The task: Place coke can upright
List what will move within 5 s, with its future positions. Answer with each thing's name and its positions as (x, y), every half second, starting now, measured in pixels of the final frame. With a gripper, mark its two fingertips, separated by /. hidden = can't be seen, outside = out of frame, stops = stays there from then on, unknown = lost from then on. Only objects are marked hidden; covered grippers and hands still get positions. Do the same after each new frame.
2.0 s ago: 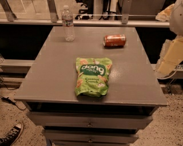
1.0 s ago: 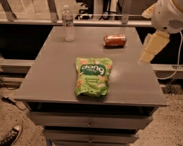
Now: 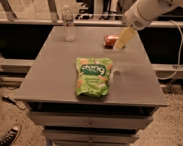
red coke can: (115, 41) (115, 41) (115, 41) (115, 41) (115, 41) (115, 41) (116, 42) (119, 39) (124, 30) (127, 22) (123, 18)
robot gripper: (116, 49)/(125, 15) (111, 47)/(122, 18) (110, 46)/(120, 20) (109, 48)/(116, 22) (108, 50)/(111, 25) (107, 51)/(108, 29) (106, 50)/(107, 38) (110, 46)/(110, 35) (114, 37)/(113, 25) (114, 26)/(115, 16) (109, 17)/(111, 8)

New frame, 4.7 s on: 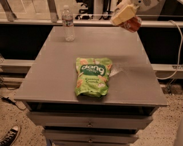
red coke can: (127, 20) (121, 17) (116, 17) (112, 18) (115, 21) (119, 25) (122, 30) (125, 36) (128, 40) (130, 43) (132, 46)
robot gripper: (113, 22)/(114, 13) (107, 14)/(110, 6) (103, 10)/(107, 3) (100, 10)/(104, 3) (104, 13)/(108, 7) (110, 17)/(114, 10) (115, 22)/(118, 16) (119, 28)/(123, 22) (123, 32)/(126, 26) (125, 35)/(129, 29) (128, 37)/(132, 32)

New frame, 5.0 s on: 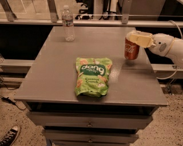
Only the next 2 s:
red coke can: (132, 46) (134, 50) (136, 54) stops
robot gripper: (128, 37)/(132, 32) (131, 41)/(137, 34) (134, 45)/(142, 36) (147, 38)/(151, 26) (159, 32)/(160, 15)

